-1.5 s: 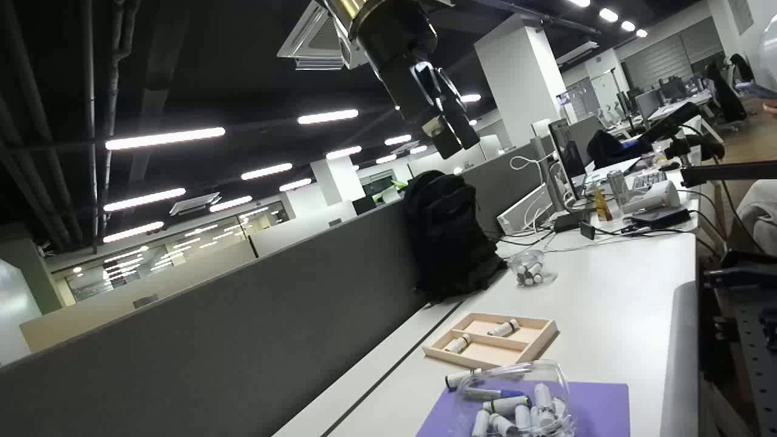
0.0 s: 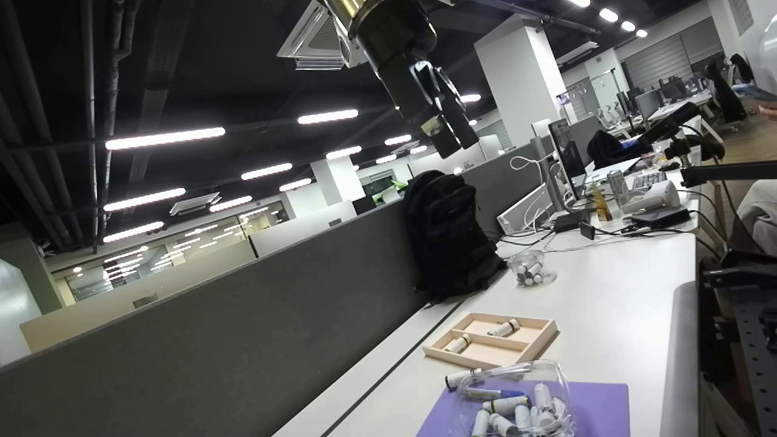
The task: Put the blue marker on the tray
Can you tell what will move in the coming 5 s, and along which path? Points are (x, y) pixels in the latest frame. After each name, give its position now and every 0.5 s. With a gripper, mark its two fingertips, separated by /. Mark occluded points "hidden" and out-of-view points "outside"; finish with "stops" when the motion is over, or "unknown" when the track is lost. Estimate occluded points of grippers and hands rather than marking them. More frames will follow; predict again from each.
gripper: (468, 147)/(451, 154) (430, 173)/(410, 190) (422, 223)/(400, 242) (428, 237)/(407, 255) (437, 259)/(411, 279) (464, 299)/(435, 321) (471, 311)/(441, 333) (474, 326)/(445, 350) (476, 356)/(447, 381) (474, 374)/(446, 402) (482, 376)/(456, 403)

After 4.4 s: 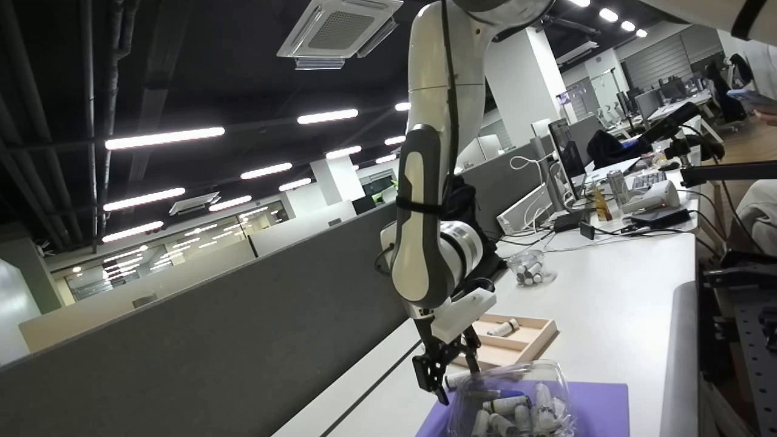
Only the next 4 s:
blue marker: (494, 395) (494, 395) (494, 395) (488, 374) (482, 354) (482, 342) (493, 348) stops
gripper: (474, 372)/(446, 400) (479, 374)/(452, 402) (481, 386)/(465, 402) (472, 385)/(466, 391) (458, 346)/(451, 351) (475, 329)/(468, 333) (494, 338)/(486, 341) (498, 336)/(479, 339) (491, 326)/(454, 332)

